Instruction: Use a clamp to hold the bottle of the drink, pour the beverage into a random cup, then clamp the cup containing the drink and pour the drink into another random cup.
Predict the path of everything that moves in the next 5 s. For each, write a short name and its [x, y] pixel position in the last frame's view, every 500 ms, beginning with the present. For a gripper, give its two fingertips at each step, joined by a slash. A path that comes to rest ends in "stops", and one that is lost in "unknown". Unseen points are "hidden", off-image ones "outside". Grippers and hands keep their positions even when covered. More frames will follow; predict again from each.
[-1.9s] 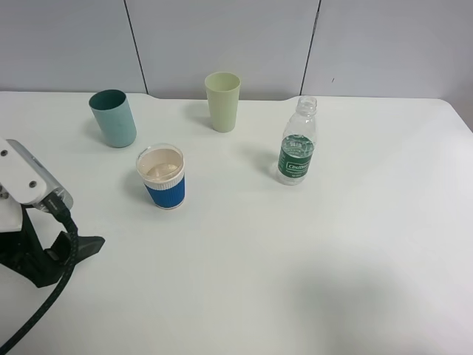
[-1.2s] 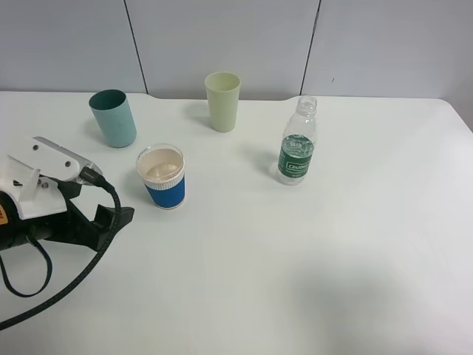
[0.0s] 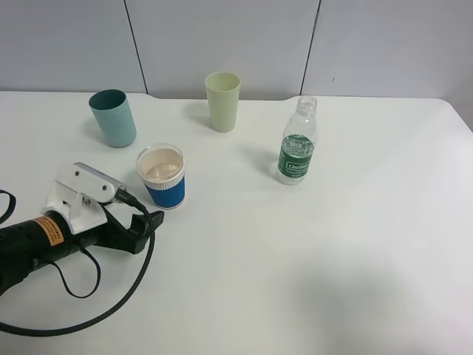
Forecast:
blue-sleeved cup: [163, 177] [163, 177] [163, 173] [163, 168] [149, 140] [110, 121] [103, 127] [110, 112] [131, 90] [153, 67] [173, 59]
black robot gripper: [164, 214]/[124, 187] [180, 205]/[141, 179] [184, 195]/[144, 174] [187, 186]/[147, 168] [177, 154]/[137, 141] [142, 133]/[99, 127] [135, 139]/[91, 133] [140, 123]/[96, 119] [158, 101]/[116, 95] [176, 78]/[137, 72] [192, 72]/[157, 60]

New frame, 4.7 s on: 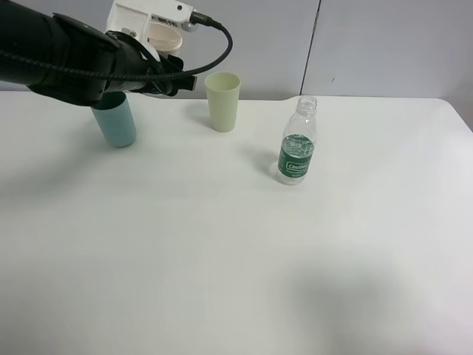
blue-sleeved cup: [163, 57] [182, 60] [190, 59] [184, 53] [185, 49] [184, 43] [182, 39] [181, 35] [179, 31] [179, 28] [181, 24]
black robot gripper: [183, 68]/[146, 61] [199, 76]/[165, 59] [204, 77]/[174, 54] [196, 72]/[170, 46] [193, 69]/[170, 39] [190, 63]/[170, 31] [187, 60]/[170, 26] [184, 55]/[168, 21] [182, 52]/[168, 17] [180, 49]/[169, 13] [180, 45]/[172, 8]

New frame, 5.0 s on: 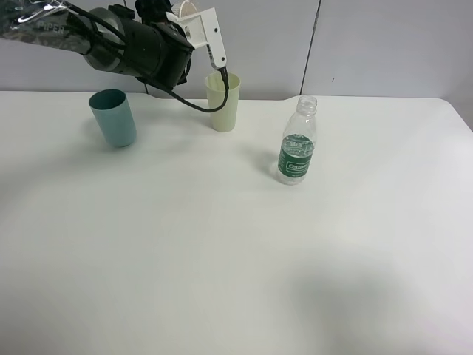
blue-sleeved cup: [181, 24] [185, 21] [188, 17] [193, 13] [199, 10] [208, 8] [202, 22] [165, 40] [126, 57] [124, 95] [135, 132]
black robot gripper: [180, 45]/[172, 8] [182, 41]/[177, 5] [183, 37]/[182, 3] [185, 33]/[189, 0] [187, 28]/[198, 0] [199, 28]/[206, 0] [206, 51]/[187, 8] [184, 67]/[150, 31] [161, 81]/[113, 55] [157, 115]/[112, 93] [162, 150]/[123, 128]

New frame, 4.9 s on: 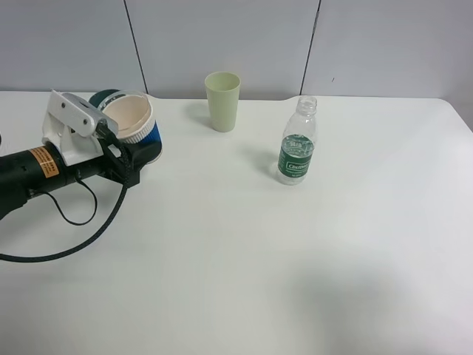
blue-sleeved cup: [135, 127] [136, 145] [138, 164] [137, 168] stops
black robot gripper: [162, 146]/[123, 124] [162, 162]/[124, 141] [161, 178]/[125, 158] [157, 187]/[118, 163] [152, 193]/[109, 164] [118, 155]/[59, 128] [39, 86]/[11, 79] outside outside outside outside

